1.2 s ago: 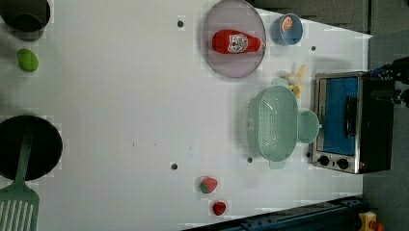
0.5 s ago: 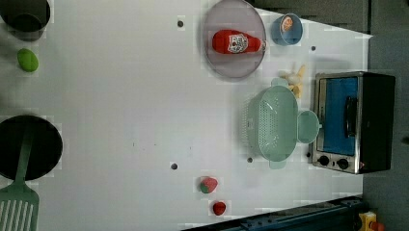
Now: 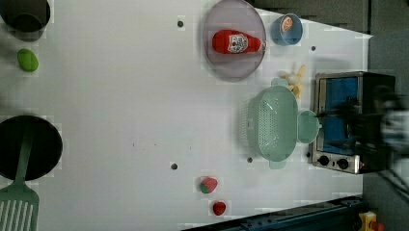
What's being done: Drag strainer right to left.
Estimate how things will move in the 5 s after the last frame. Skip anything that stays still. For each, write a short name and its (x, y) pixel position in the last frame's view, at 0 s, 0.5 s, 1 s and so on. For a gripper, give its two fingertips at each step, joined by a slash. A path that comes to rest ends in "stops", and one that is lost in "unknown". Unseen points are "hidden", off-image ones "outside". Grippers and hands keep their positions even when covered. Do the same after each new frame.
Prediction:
green strainer: (272, 124) (272, 124) (272, 124) (272, 124) (259, 123) (243, 125) (225, 129) (203, 135) (190, 130) (170, 126) (156, 128)
black robot gripper: (315, 116)/(330, 144) (282, 116)/(291, 142) (262, 114)/(266, 139) (259, 111)/(260, 137) (246, 112)/(249, 140) (228, 115)/(232, 142) (207, 117)/(208, 147) (180, 122)/(182, 152) (166, 115)/(166, 146) (142, 111)/(142, 145) (134, 123)/(139, 156)

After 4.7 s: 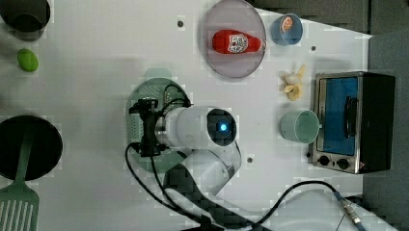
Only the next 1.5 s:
black robot gripper: (128, 112)/(130, 146) (140, 130)/(149, 162) (216, 104)/(230, 138) (376, 77)/(385, 108)

